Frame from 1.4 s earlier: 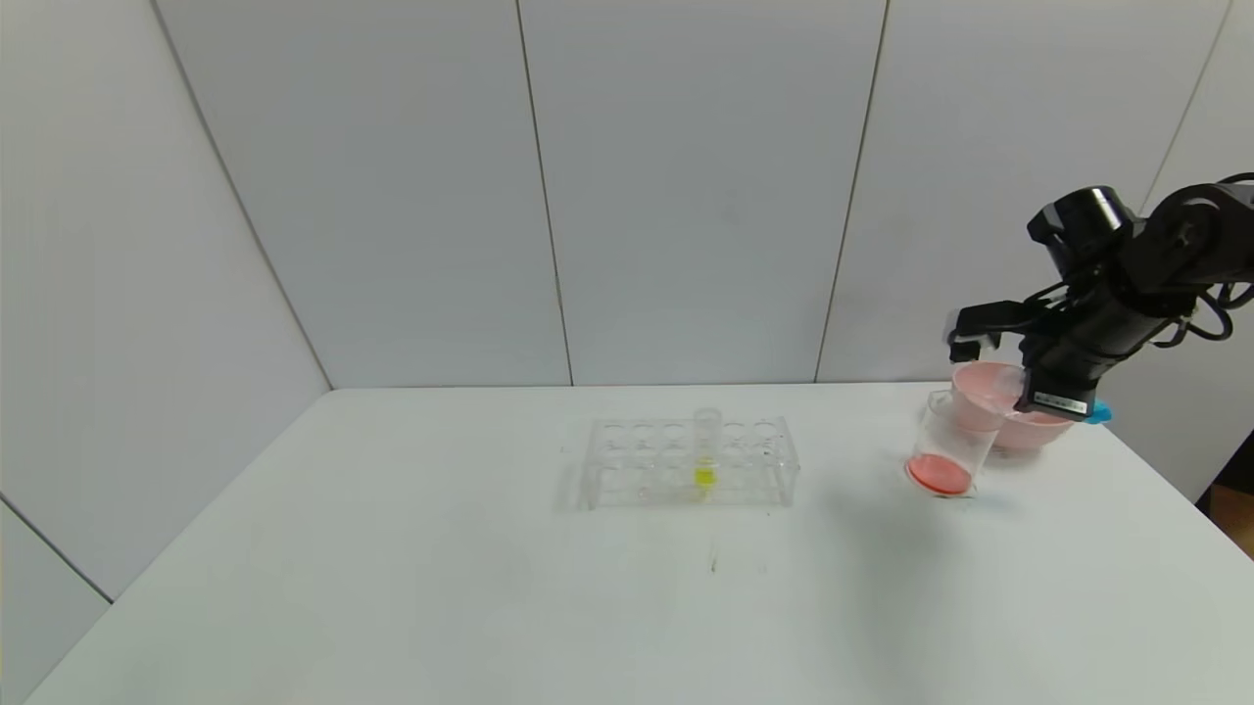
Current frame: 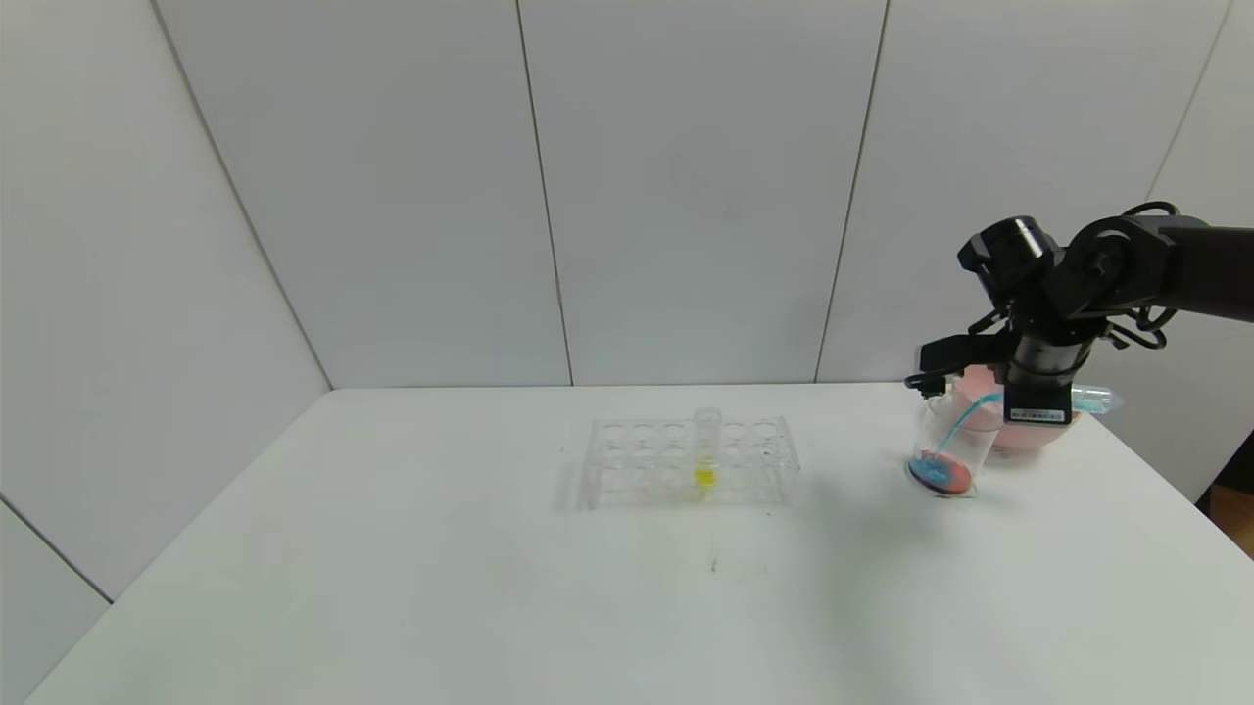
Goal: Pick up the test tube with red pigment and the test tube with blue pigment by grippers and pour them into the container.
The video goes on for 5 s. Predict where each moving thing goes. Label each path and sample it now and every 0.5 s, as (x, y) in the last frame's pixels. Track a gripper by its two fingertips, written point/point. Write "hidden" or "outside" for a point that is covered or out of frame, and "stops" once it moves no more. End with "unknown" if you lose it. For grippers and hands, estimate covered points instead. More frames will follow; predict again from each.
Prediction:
clear test tube for blue pigment: (1054, 398) (1055, 385) (1059, 376) (1044, 376) (1015, 372) (992, 346) (990, 332) (1007, 350) (1031, 333) (1038, 347) (1028, 369)
robot's right gripper: (1026, 407)/(1026, 386) (1032, 394)/(1029, 372) (1037, 385)/(1033, 363) (1031, 383)/(1028, 361) (981, 377)/(990, 359) (957, 312)/(976, 303) (992, 302)/(1014, 300) (1001, 322)/(1023, 321) (1032, 302)/(1054, 302) (1036, 329)/(1057, 330) (1031, 332)/(1055, 333)

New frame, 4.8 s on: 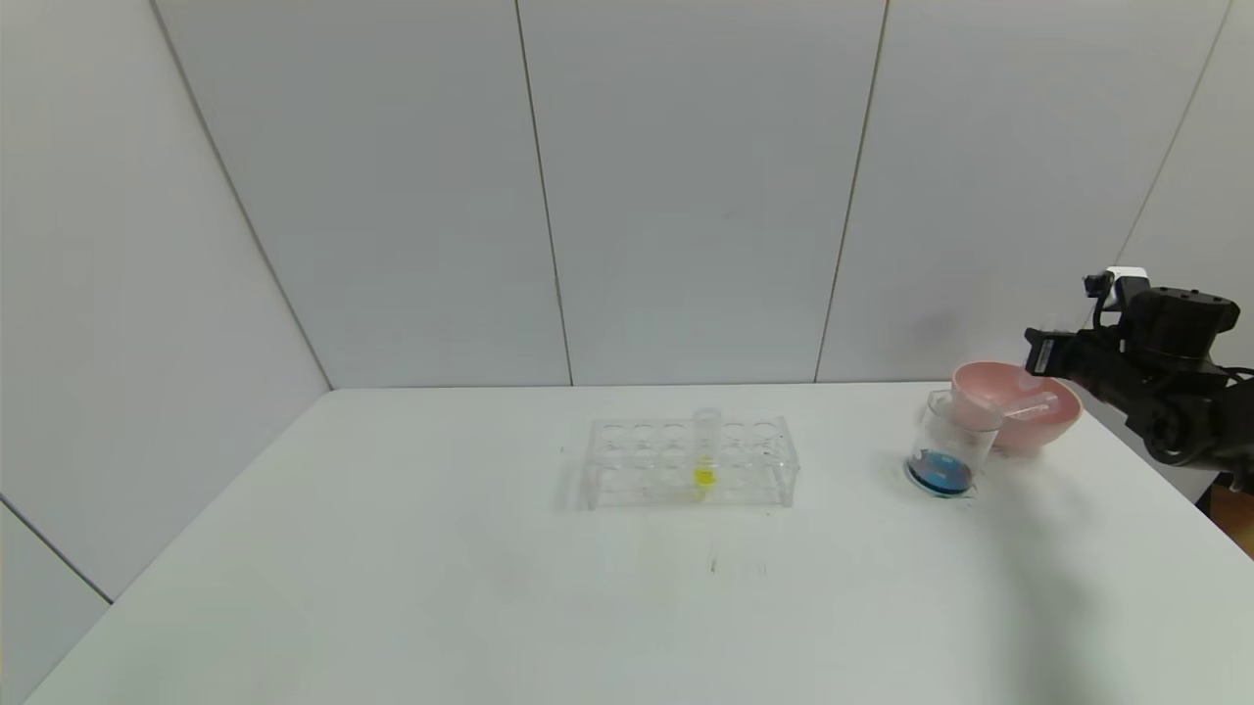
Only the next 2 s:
clear test tube for blue pigment: (1037, 358) (1014, 384) (1001, 400) stops
robot's right gripper: (1033, 332)/(1053, 333) (1018, 328)/(1064, 330) (957, 324)/(1020, 325) (895, 310)/(971, 305) (1035, 244)/(1144, 239)

